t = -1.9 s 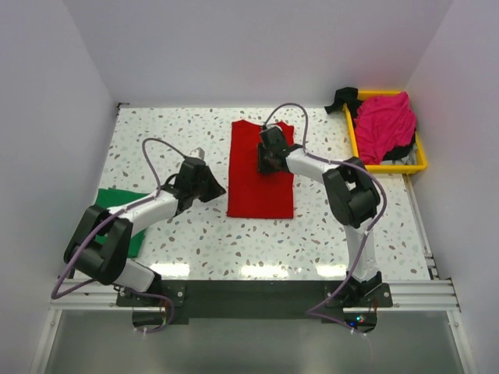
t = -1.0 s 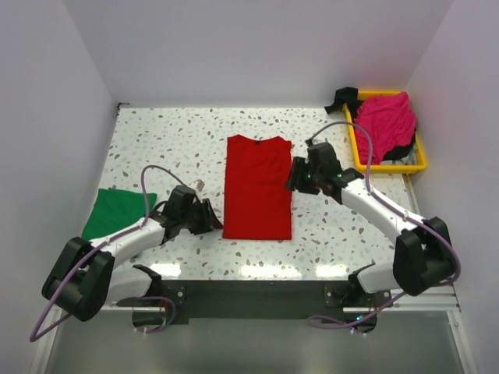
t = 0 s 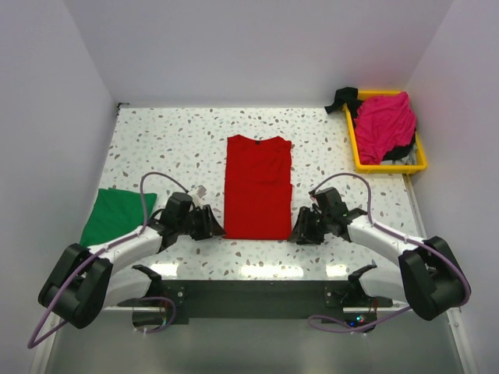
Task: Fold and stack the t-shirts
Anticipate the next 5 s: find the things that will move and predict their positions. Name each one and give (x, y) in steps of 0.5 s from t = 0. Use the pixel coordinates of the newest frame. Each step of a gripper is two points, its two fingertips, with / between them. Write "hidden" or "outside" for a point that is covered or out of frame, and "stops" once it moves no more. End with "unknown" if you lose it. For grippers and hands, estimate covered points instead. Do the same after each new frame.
red t-shirt: (258, 189) (258, 189) (258, 189) (259, 189) (259, 189) (260, 187) (259, 171) (259, 161) (259, 158) (259, 159) (262, 178)
robot's left gripper: (219, 234)/(225, 232) (220, 235)/(226, 234) (225, 236)/(229, 235) (227, 237)/(227, 237) (225, 245)/(226, 245) (239, 211)/(239, 211) (238, 157)/(238, 156) (237, 135)/(237, 135) (216, 128)/(220, 124) (246, 149)/(246, 149) (242, 172)/(242, 172)
robot's right gripper: (288, 239)/(296, 242) (287, 236)/(294, 239) (286, 236)/(291, 238) (288, 238)/(288, 238) (294, 243)/(294, 243) (289, 213)/(290, 213) (287, 157)/(287, 157) (279, 131)/(280, 132) (290, 125)/(295, 129) (269, 148)/(273, 150) (278, 167)/(282, 169)

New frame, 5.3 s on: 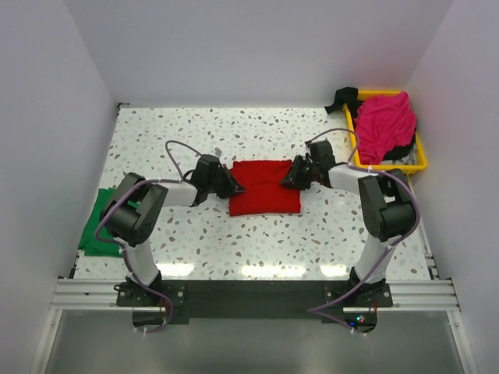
robot's left gripper: (244, 189)/(244, 189) (233, 162)/(236, 161) (226, 164)/(231, 162) (228, 165)/(234, 163) (231, 165)/(236, 163) (233, 164)/(238, 163) (237, 164)/(237, 164) (229, 160)/(229, 160) (225, 158)/(226, 158) (212, 167)/(224, 161) (218, 192)/(231, 185)
robot's right gripper: (280, 183)/(284, 185) (285, 158)/(291, 161) (289, 163)/(295, 166) (288, 163)/(294, 165) (287, 164)/(292, 166) (286, 167)/(290, 168) (288, 167)/(288, 167) (292, 162)/(292, 162) (292, 152)/(296, 153) (286, 162)/(291, 163) (284, 193)/(289, 194)

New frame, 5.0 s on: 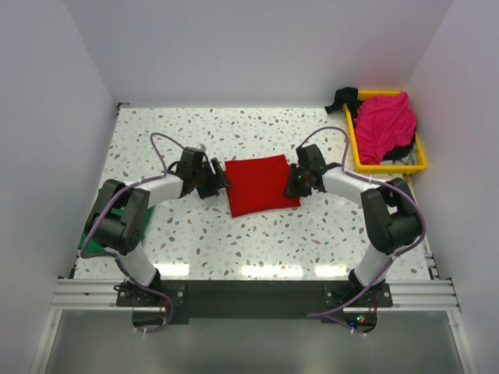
red t-shirt: (262, 185) (262, 185) (262, 185) (238, 182) (185, 170) (147, 179) (140, 183) (134, 188) (128, 192) (124, 202) (117, 213)
robot's left gripper: (218, 192)/(231, 185) (224, 192)/(236, 187) (235, 188)/(235, 188) (211, 182)/(211, 182) (155, 173)/(155, 173) (120, 176)/(120, 176) (105, 178)/(105, 178) (101, 176)/(101, 176) (99, 181)/(99, 181) (95, 229)/(108, 204) (101, 212)/(117, 187)
robot's right gripper: (284, 193)/(289, 194) (284, 194)/(289, 195) (284, 193)/(291, 194) (283, 180)/(294, 182) (281, 182)/(293, 184) (280, 183)/(291, 185) (277, 184)/(289, 186) (277, 185)/(288, 187) (277, 184)/(289, 186) (278, 188)/(289, 190) (280, 192)/(292, 193)

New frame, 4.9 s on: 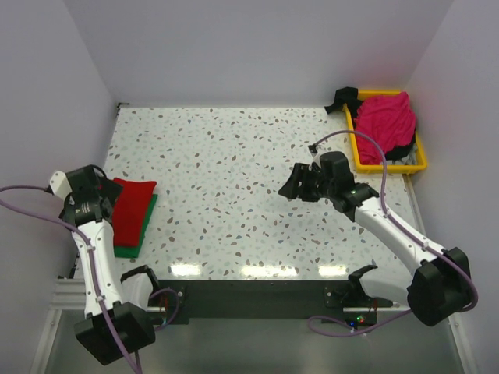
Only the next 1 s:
robot's left gripper: (97, 218)/(113, 192) (168, 184)/(190, 170) (220, 185)/(242, 180)
robot's right gripper: (279, 192)/(292, 193) (282, 189)/(298, 191) (284, 183)/(307, 186)

